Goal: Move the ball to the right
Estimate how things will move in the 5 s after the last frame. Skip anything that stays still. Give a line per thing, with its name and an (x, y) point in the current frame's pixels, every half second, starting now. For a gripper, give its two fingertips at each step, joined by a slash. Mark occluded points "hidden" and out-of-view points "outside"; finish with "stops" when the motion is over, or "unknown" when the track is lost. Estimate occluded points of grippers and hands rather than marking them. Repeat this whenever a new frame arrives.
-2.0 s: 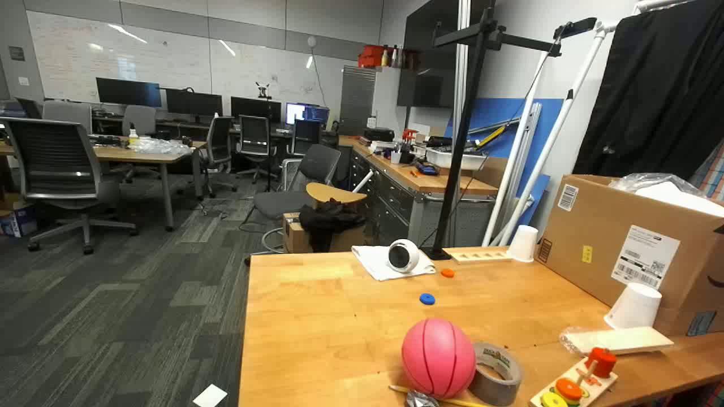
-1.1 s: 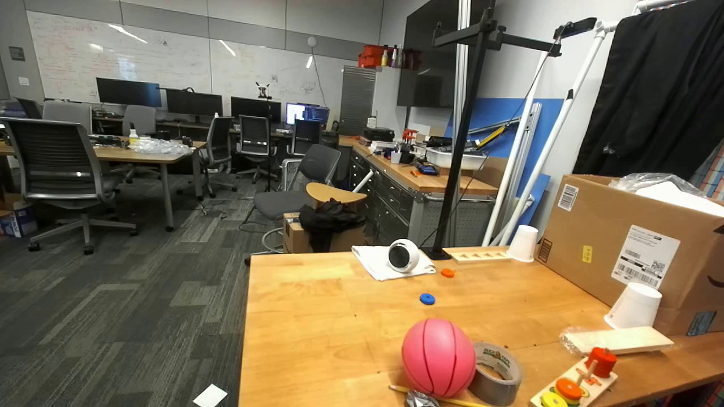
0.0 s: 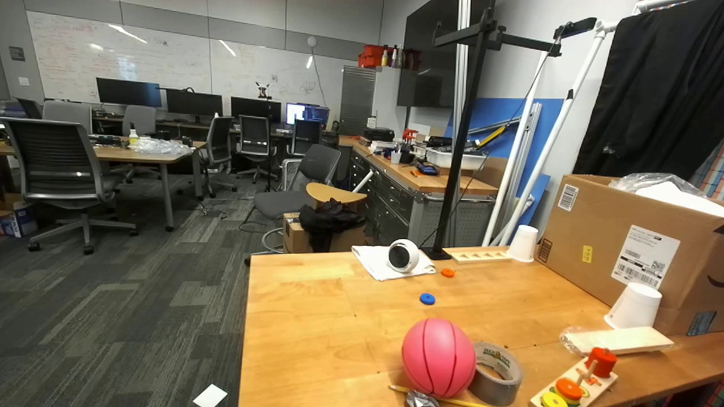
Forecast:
pink toy basketball: (438, 357) (438, 357) (438, 357) (438, 357) (438, 357) (439, 356) (447, 347) (449, 341) (432, 343) (410, 342) (388, 338)
gray duct tape roll: (492, 373) (492, 373) (492, 373) (492, 373) (492, 373) (494, 373) (502, 374) (508, 374) stops
gripper: outside (701, 261)/(691, 267) (589, 289)/(582, 305) (512, 362)/(501, 393) outside outside (389, 390)/outside (426, 302)/(417, 323) (451, 243)/(446, 264) (479, 312)/(482, 340) (486, 397)/outside

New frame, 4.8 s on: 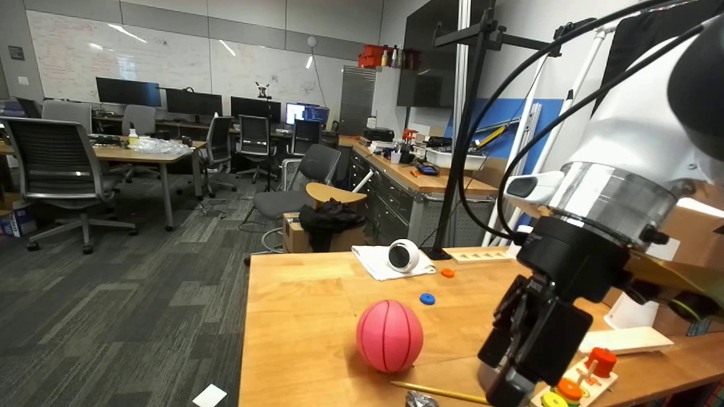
pink toy basketball: (389, 336) (387, 341) (377, 343) (378, 351) (381, 360) (384, 360) (383, 360) (375, 357) (359, 356) (350, 355) (377, 354)
gripper: (486, 361)/(497, 403) outside outside (374, 401)/outside (281, 388)/outside (278, 371)/outside (344, 353)/(325, 379) (369, 304)/(366, 334) (359, 288)/(352, 316) (355, 346)/(339, 381) (367, 381)/outside

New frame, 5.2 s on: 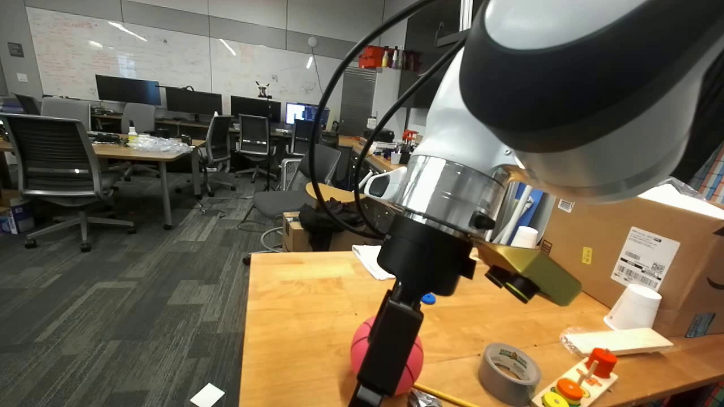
pink toy basketball: (387, 355) (369, 357) (379, 361) (387, 361) (387, 352) (415, 337) (453, 321) (475, 317) (496, 320) (536, 334) (550, 335)
gripper: (372, 372)/outside (379, 363)/(361, 398) (365, 398)/outside outside (342, 384)/outside (415, 270)/(409, 290) (435, 250)/(436, 279) (465, 286)/(469, 323) (475, 298)/(473, 330) (476, 323)/(466, 347) (502, 323)/(487, 342)

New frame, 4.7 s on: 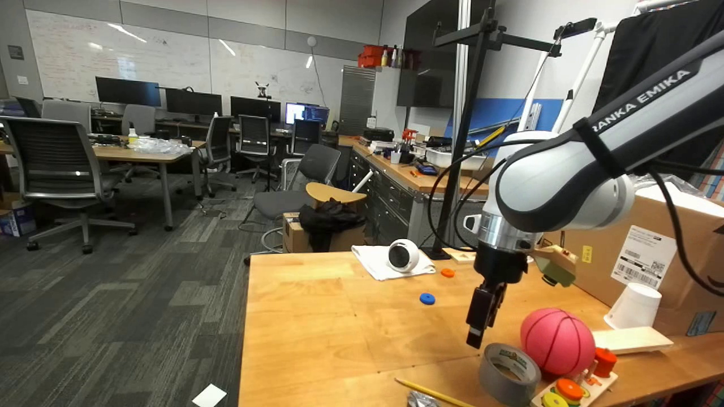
pink toy basketball: (558, 343) (544, 329) (533, 326) (532, 330) stops
gripper: (487, 326)/(474, 346) (506, 312)/(489, 330) (545, 301)/(525, 322) (587, 337)/(565, 361) (593, 357)/(568, 383) (586, 372)/(565, 398) (570, 367)/(560, 395) (539, 362)/(551, 391) (512, 344)/(545, 372) (486, 333)/(532, 353) (504, 338)/(563, 350)

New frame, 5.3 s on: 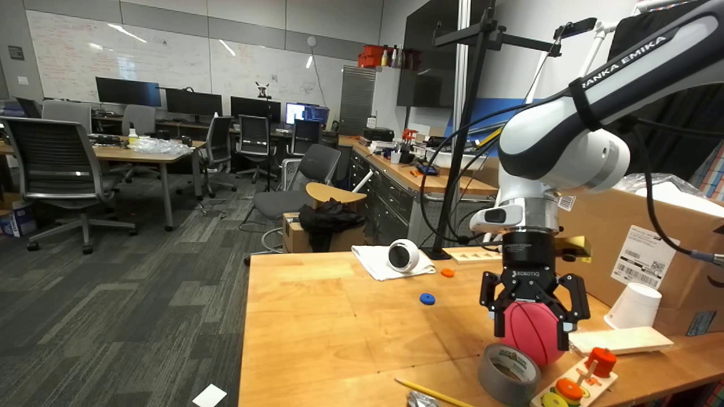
pink toy basketball: (533, 332) (532, 332) (533, 332) (533, 332) (532, 327) (523, 306) (502, 289) (466, 274) (454, 268) stops
gripper: (503, 339)/(563, 351) (495, 338)/(556, 352) (484, 310)/(537, 329) (495, 318)/(543, 339) (514, 326)/(567, 340) (505, 280)/(547, 293) (488, 239)/(520, 257) (470, 217)/(496, 239) (429, 252)/(456, 274) (415, 264)/(436, 288) (408, 250)/(419, 275)

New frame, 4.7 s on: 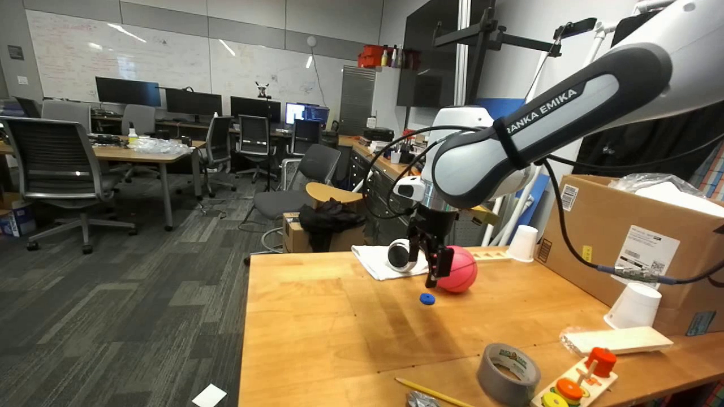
pink toy basketball: (454, 269) (457, 267) (460, 265) (470, 265) (505, 274) (542, 287) (577, 303) (560, 292) (555, 285) (559, 281) (570, 283)
gripper: (412, 262)/(430, 286) (409, 248)/(418, 272) (418, 256)/(422, 279) (455, 231)/(465, 253) (504, 192)/(524, 213) (489, 233)/(510, 255) (524, 264)/(549, 284) (548, 274)/(573, 293) (538, 289)/(563, 308) (554, 252)/(581, 269) (556, 220)/(579, 240)

